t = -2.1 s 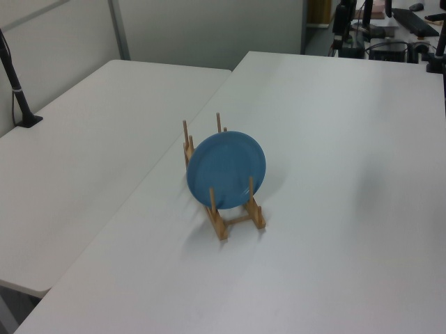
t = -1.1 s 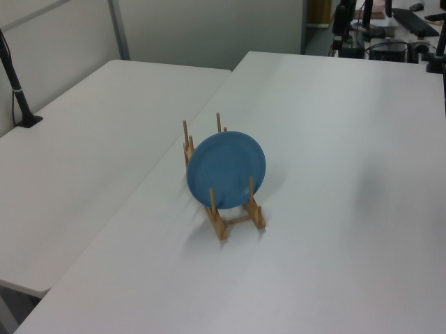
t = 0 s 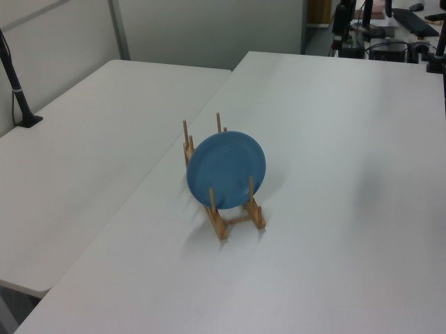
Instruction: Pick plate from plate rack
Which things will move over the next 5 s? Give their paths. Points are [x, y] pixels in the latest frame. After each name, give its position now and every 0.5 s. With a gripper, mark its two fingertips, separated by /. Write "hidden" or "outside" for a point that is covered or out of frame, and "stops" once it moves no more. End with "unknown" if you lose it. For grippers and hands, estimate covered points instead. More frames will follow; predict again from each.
gripper: [339, 39]/[331, 51] [337, 40]/[330, 53] [319, 58]/[315, 72] [279, 63]/[274, 80] [256, 84]/[245, 106] [246, 114]/[231, 137] [241, 122]/[225, 145] [237, 130]/[226, 146] [234, 135]/[226, 146] [231, 135]/[226, 143] [229, 133]/[226, 138]

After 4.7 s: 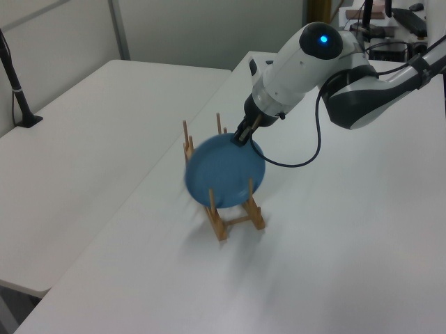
blue plate: [225, 170] [217, 168] [210, 164] [205, 154] [211, 134] [250, 113] [304, 101] [328, 109] [333, 129] [333, 140] [333, 141]
gripper: [231, 135]/[226, 142] [229, 132]/[225, 137] [227, 132]/[226, 134] [226, 127]/[225, 128] [228, 103]/[227, 104] [263, 83]/[262, 84] [308, 70]/[308, 70] [333, 85]/[333, 86] [330, 106]/[330, 107] [330, 118]/[330, 119] [330, 112]/[329, 120]

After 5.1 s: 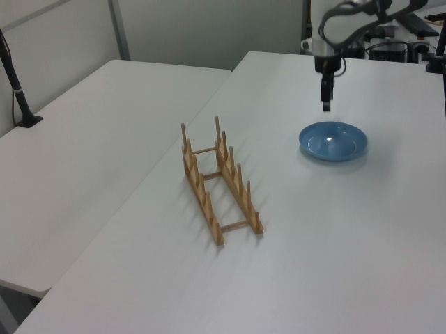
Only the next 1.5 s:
gripper: [327, 101]/[325, 112] [335, 60]/[326, 72] [340, 38]/[325, 48] [337, 34]/[328, 45]

